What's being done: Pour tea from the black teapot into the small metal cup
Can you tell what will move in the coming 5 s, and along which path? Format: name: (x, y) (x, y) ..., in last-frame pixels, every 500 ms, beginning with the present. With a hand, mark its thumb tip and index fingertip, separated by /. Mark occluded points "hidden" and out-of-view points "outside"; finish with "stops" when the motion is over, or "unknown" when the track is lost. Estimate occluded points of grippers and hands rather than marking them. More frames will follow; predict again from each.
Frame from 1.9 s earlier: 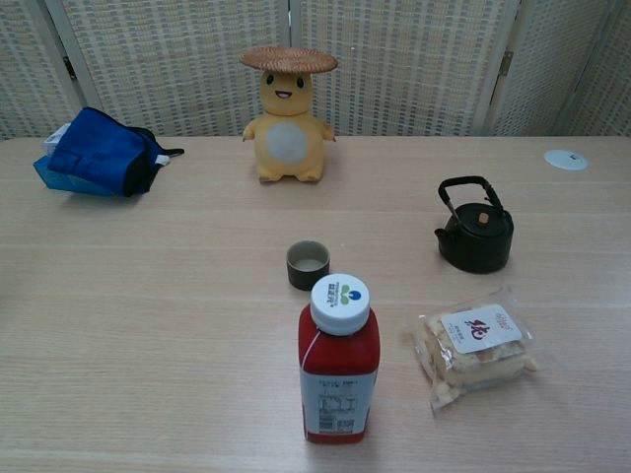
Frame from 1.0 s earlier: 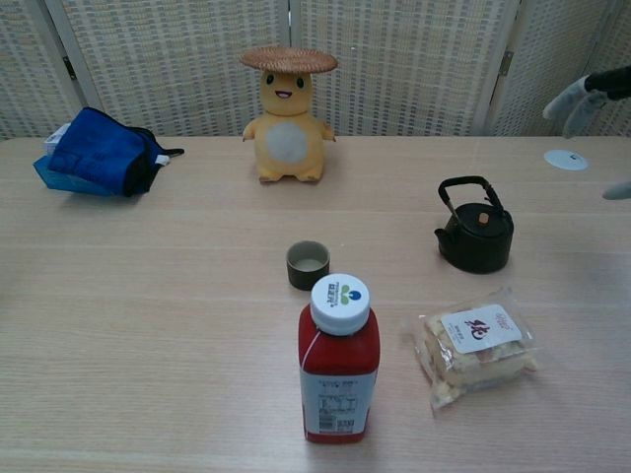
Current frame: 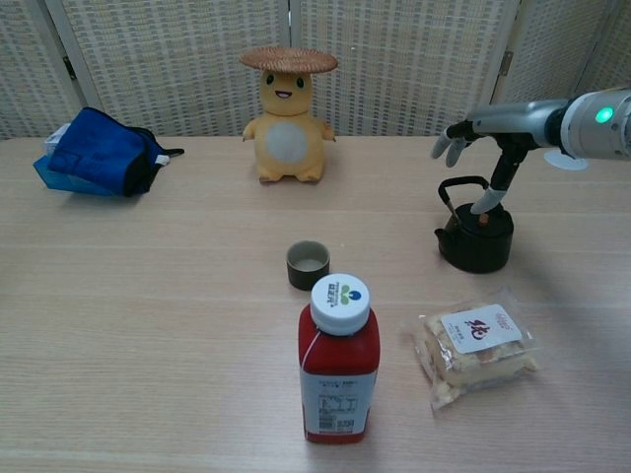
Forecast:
black teapot: (475, 231) (475, 231) (473, 235) (477, 237) (480, 243) (480, 244) (480, 244) (482, 246) (483, 247) (487, 250) (496, 253)
right robot hand: (472, 211)/(433, 156) (464, 225)/(430, 174) (459, 227)/(425, 176) (486, 227)/(440, 170) (530, 242)/(488, 198) (543, 267)/(502, 228) (538, 285)/(498, 245) (536, 292)/(497, 252) (541, 306)/(503, 270) (549, 316)/(519, 280) (545, 298)/(543, 261)

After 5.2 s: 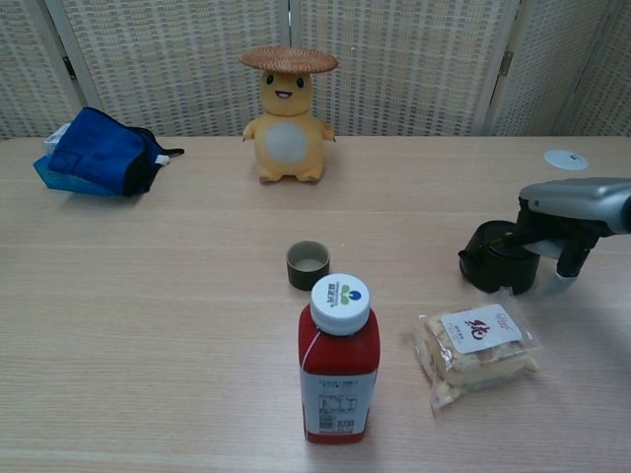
black teapot: (500, 254) (520, 249) (533, 231) (533, 224) (490, 203) (423, 197) (377, 198) (357, 198) (348, 196) (343, 196) (344, 191)
right robot hand: (543, 291)/(552, 253) (520, 250)/(553, 209) (501, 219)/(557, 185) (502, 192)/(555, 179) (459, 167)/(510, 158) (388, 168)/(436, 156) (336, 179)/(377, 163) (313, 189)/(349, 169) (301, 197)/(335, 174) (295, 203)/(326, 179) (297, 201)/(326, 178)

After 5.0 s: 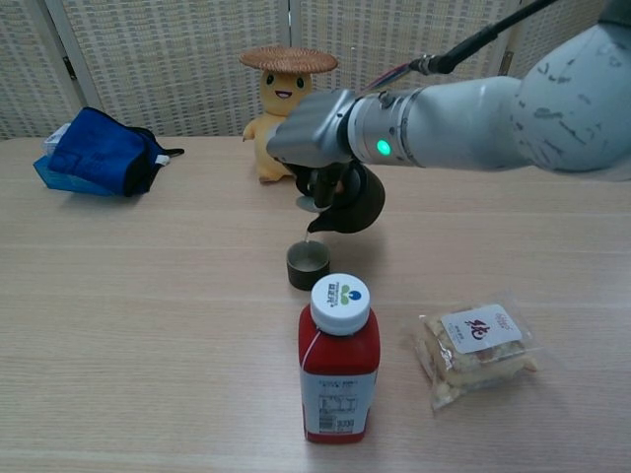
black teapot: (344, 191) (347, 188) (347, 188) (344, 192) (349, 196) (389, 200) (469, 201) (481, 216) (470, 228) (464, 231) (461, 233)
right robot hand: (297, 201)/(326, 178) (300, 201)/(329, 177) (300, 203)/(328, 179) (297, 205)/(326, 181) (302, 202)/(334, 178) (347, 189)/(386, 169) (437, 172)/(482, 158) (449, 190)/(494, 177) (443, 202)/(485, 190) (445, 224)/(478, 196) (450, 226)/(465, 193)

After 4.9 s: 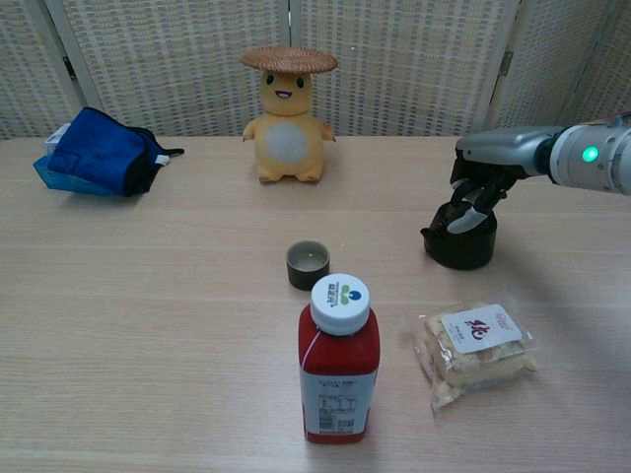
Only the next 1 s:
right robot hand: (449, 230)/(470, 199) (457, 212)/(443, 170) (571, 189)/(535, 109)

